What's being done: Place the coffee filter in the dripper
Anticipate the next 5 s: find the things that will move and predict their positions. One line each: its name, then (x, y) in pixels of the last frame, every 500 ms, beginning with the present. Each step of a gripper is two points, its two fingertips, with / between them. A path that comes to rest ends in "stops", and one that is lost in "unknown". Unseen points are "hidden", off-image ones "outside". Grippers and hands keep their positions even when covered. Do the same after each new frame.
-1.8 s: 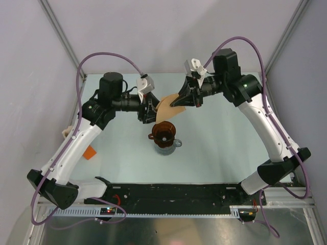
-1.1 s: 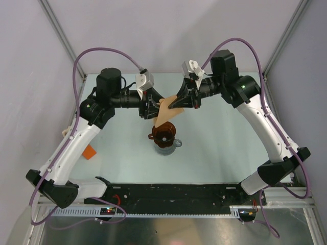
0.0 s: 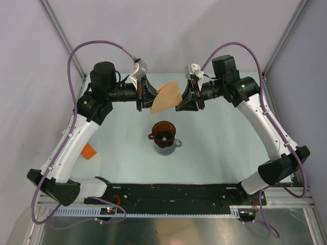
brown paper coffee filter: (167, 97) (166, 101) (165, 106) (164, 105) (165, 100) (166, 99) (167, 106) (166, 105) (165, 95) (163, 92) (161, 91)
robot's left gripper: (168, 100)/(168, 100) (168, 100)/(169, 101) (174, 95)/(176, 102) (174, 92)/(175, 99) (169, 99)/(170, 104) (167, 104)/(167, 104) (169, 109)/(169, 109) (161, 98)/(167, 106) (160, 93)/(166, 96) (160, 93)/(165, 94) (160, 91)/(163, 91)
robot's right gripper: (176, 109)/(175, 106) (174, 107)/(174, 107) (173, 112)/(173, 112) (173, 114)/(173, 114) (173, 107)/(173, 107) (174, 112)/(173, 99) (175, 105)/(175, 105) (174, 103)/(174, 103) (172, 93)/(172, 93) (172, 91)/(172, 91) (171, 90)/(171, 90)

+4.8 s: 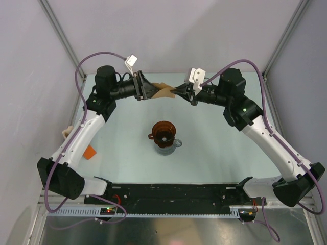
brown paper coffee filter: (162, 91) (160, 92) (162, 91) (161, 92) (161, 87) (161, 87) (161, 90) (161, 88) (160, 83) (158, 74) (159, 71)
robot's left gripper: (161, 92)/(164, 92) (161, 91)/(162, 91) (161, 93)/(162, 93) (162, 94)/(162, 94) (162, 91)/(162, 91) (162, 91)/(162, 91) (162, 93)/(162, 93) (164, 93)/(165, 93) (165, 89)/(165, 89) (155, 69)/(155, 69) (151, 64)/(151, 64)
robot's right gripper: (171, 90)/(171, 90) (170, 91)/(170, 91) (172, 89)/(172, 89) (172, 95)/(173, 87) (176, 99)/(177, 91) (174, 94)/(174, 94) (176, 95)/(176, 95) (175, 93)/(175, 93) (175, 93)/(175, 88) (183, 82)/(193, 68) (170, 74)/(184, 60)

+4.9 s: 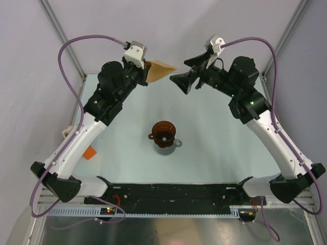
brown paper coffee filter: (159, 71) (160, 72) (161, 72) (161, 73) (162, 74) (164, 75) (166, 76) (169, 76) (170, 75) (176, 81) (178, 104)
robot's left gripper: (151, 64)/(151, 64) (152, 65)/(152, 65) (153, 65)/(153, 65) (156, 66)/(156, 66) (158, 65)/(158, 65) (159, 67)/(159, 67) (162, 68)/(162, 68) (160, 69)/(166, 72) (162, 71)/(162, 71) (140, 77)/(157, 93) (149, 104)/(156, 122)
robot's right gripper: (171, 75)/(185, 61) (165, 70)/(182, 58) (163, 75)/(179, 62) (164, 72)/(180, 63) (165, 70)/(178, 64) (166, 71)/(175, 66) (169, 68)/(171, 67) (171, 67)/(171, 67) (174, 65)/(174, 65) (183, 71)/(183, 71) (178, 104)/(178, 104)

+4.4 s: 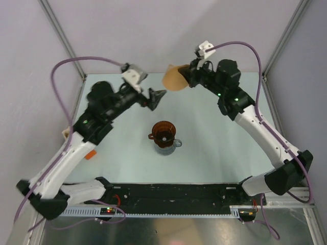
brown paper coffee filter: (175, 78) (178, 101) (181, 124) (180, 126) (180, 123) (180, 123) (179, 120) (178, 120) stops
robot's left gripper: (148, 75)/(165, 89) (146, 102)/(154, 121) (160, 115)/(162, 130) (167, 116)/(168, 127) (168, 119)/(168, 124) (168, 122)/(168, 122) (168, 115)/(169, 120) (168, 110)/(170, 126) (170, 115)/(171, 123) stops
robot's right gripper: (179, 69)/(179, 69) (179, 100)/(179, 100) (176, 113)/(176, 113) (175, 116)/(175, 116) (174, 117)/(174, 117) (175, 117)/(174, 112) (179, 110)/(179, 110) (178, 112)/(178, 112) stops

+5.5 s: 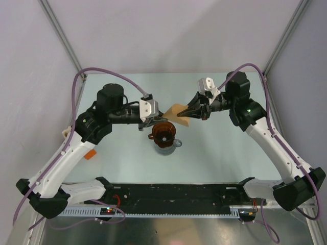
brown paper coffee filter: (177, 115) (172, 79) (166, 44) (165, 42) (165, 41) (167, 42) (167, 47) (167, 45) (166, 43) (166, 45) (166, 50)
robot's left gripper: (167, 117)/(168, 119) (166, 97)/(166, 97) (164, 60)/(164, 60) (164, 58)/(164, 58) (163, 58)/(163, 58) (163, 56)/(164, 60) (162, 53)/(164, 57) (164, 54)/(164, 54) (163, 53)/(163, 53) (161, 50)/(165, 56) (162, 51)/(162, 51)
robot's right gripper: (177, 114)/(177, 114) (194, 72)/(199, 57) (183, 68)/(187, 56) (168, 56)/(170, 48) (167, 49)/(167, 49) (172, 47)/(172, 47) (170, 54)/(170, 54) (170, 55)/(170, 52) (168, 57)/(168, 55) (167, 58)/(167, 58) (166, 64)/(166, 64)

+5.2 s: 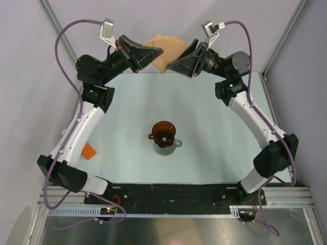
robot's left gripper: (162, 49)/(162, 49) (161, 47)/(161, 47) (161, 54)/(162, 56) (160, 60)/(160, 60) (148, 48)/(148, 48) (136, 43)/(141, 50) (154, 57)/(157, 64) (162, 59)/(163, 61) (164, 59)/(164, 59) (167, 61)/(167, 61) (164, 61)/(166, 67)
robot's right gripper: (167, 65)/(166, 61) (160, 67)/(160, 66) (159, 67)/(159, 67) (159, 67)/(159, 67) (160, 69)/(160, 69) (162, 69)/(162, 69) (160, 71)/(160, 71) (159, 71)/(159, 71) (170, 64)/(170, 60) (174, 60)/(174, 59) (180, 57)/(180, 57)

